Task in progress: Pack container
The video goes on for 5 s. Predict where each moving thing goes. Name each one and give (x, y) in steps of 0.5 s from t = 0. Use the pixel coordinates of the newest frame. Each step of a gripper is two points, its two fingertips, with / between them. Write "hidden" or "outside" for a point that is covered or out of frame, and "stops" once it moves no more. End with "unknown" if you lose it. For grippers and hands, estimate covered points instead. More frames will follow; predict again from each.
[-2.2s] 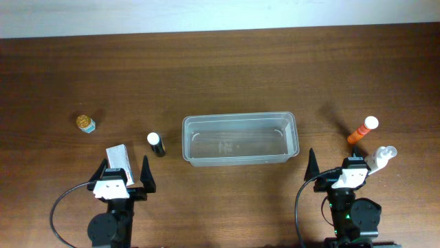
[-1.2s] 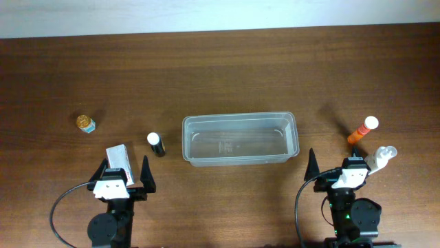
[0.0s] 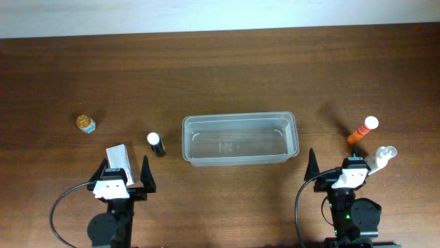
orange tube with white cap: (363, 130) (363, 130) (363, 130) (363, 130) (363, 130) (363, 130) (363, 130) (364, 131) (351, 121) (325, 113) (290, 115)
robot's left gripper: (108, 160)/(145, 157) (108, 160)/(144, 157) (96, 151)/(135, 146) (100, 143)/(138, 136) (104, 142)/(140, 134) stops
robot's right gripper: (313, 150)/(348, 149) (312, 151)/(348, 150) (327, 135)/(367, 136) (362, 103)/(401, 116) (353, 114)/(385, 129) (352, 124)/(370, 132) (356, 126)/(368, 131) (361, 127)/(368, 129) (358, 126)/(362, 127) (323, 112)/(328, 112) (282, 120)/(287, 119)

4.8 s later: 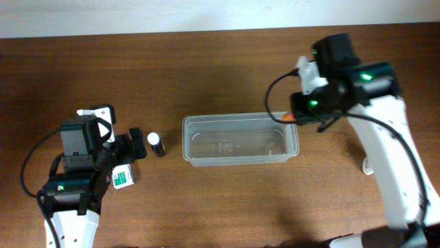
orange tube with white cap: (297, 111) (280, 121) (278, 122) stops
white bottle with clear cap: (378, 160) hidden hidden hidden (378, 160) (378, 160) (378, 160) (379, 160) (371, 156) (339, 139) (310, 134)
robot's right gripper: (294, 115)/(298, 114) (277, 120)/(282, 119) (274, 121)/(282, 120) (276, 121)/(293, 117) (363, 95)/(401, 113) (377, 139)/(407, 162) (380, 148)/(397, 161) (378, 154)/(388, 162) (378, 156)/(381, 159) (351, 139)/(354, 140) (301, 138)/(305, 138)

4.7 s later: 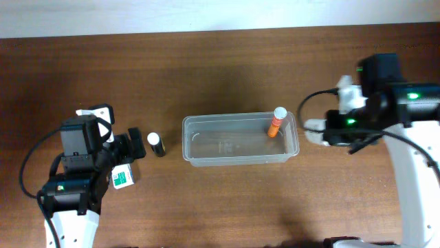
white bottle with clear cap: (320, 132) (301, 137) (285, 141) stops
dark bottle with white cap: (156, 145) (156, 145) (156, 145) (156, 145) (156, 145) (156, 145) (156, 145) (155, 144) (165, 130) hidden hidden
robot's left gripper: (102, 142)/(139, 134) (102, 142)/(139, 134) (102, 142)/(139, 134) (102, 142)/(139, 134) (105, 143)/(141, 135) (124, 142)/(157, 136) (132, 141)/(163, 135) (146, 144)/(155, 141) (152, 135)/(159, 133) (209, 112)/(217, 113) (242, 125)/(250, 127)
robot's right gripper: (324, 138)/(327, 138) (294, 135)/(297, 134) (285, 143)/(292, 142) (282, 142)/(300, 140) (326, 102)/(364, 108) (334, 111)/(369, 121) stops

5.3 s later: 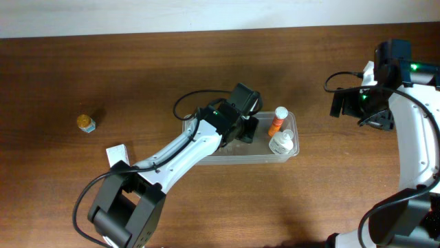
small jar with gold lid: (86, 124) (86, 124) (86, 124) (86, 124) (87, 124) (88, 124) (89, 127) hidden hidden hidden (228, 132)
robot's left gripper: (243, 125)/(252, 128) (236, 121)/(260, 130) (123, 81)/(162, 75) (70, 120)/(100, 103) (73, 126)/(99, 110) (82, 128)/(97, 119) (85, 130)/(97, 124) (97, 117)/(110, 111) (188, 104)/(203, 106) (220, 128)/(233, 132) (211, 127)/(235, 135)

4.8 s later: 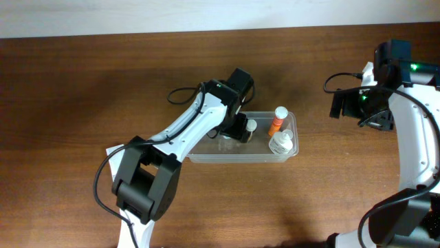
white and green box: (120, 166) (120, 166) (120, 166) (120, 166) (124, 164) (124, 124) hidden hidden hidden (225, 153) (225, 155)
robot's left gripper: (217, 129)/(238, 136) (161, 93)/(199, 96) (89, 132)/(122, 115) (105, 166)/(134, 149) (119, 167)/(134, 158) (114, 136)/(126, 129) (178, 107)/(190, 115) (213, 120)/(218, 133) (212, 135)/(216, 146) (205, 126)/(216, 151) (124, 87)/(160, 95)
robot's right gripper: (332, 115)/(366, 124) (332, 115)/(366, 124) (332, 115)/(366, 124) (332, 115)/(366, 124) (332, 115)/(366, 124) (332, 115)/(366, 124) (332, 114)/(366, 124) (332, 114)/(366, 124) (332, 114)/(366, 124) (332, 114)/(366, 124) (309, 91)/(345, 93)

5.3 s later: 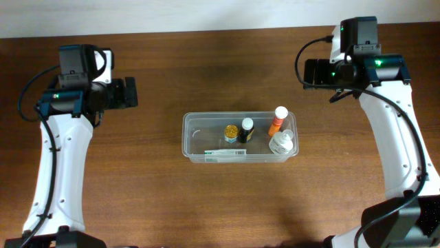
robot's left gripper: (96, 93)/(133, 90) (87, 109)/(128, 106) (90, 163)/(133, 160) (93, 170)/(134, 167) stops
robot's right gripper: (307, 76)/(343, 77) (316, 86)/(356, 87) (314, 140)/(354, 142) (308, 149)/(345, 150) (309, 133)/(347, 135) (327, 149)/(367, 152) (304, 152)/(341, 147) stops

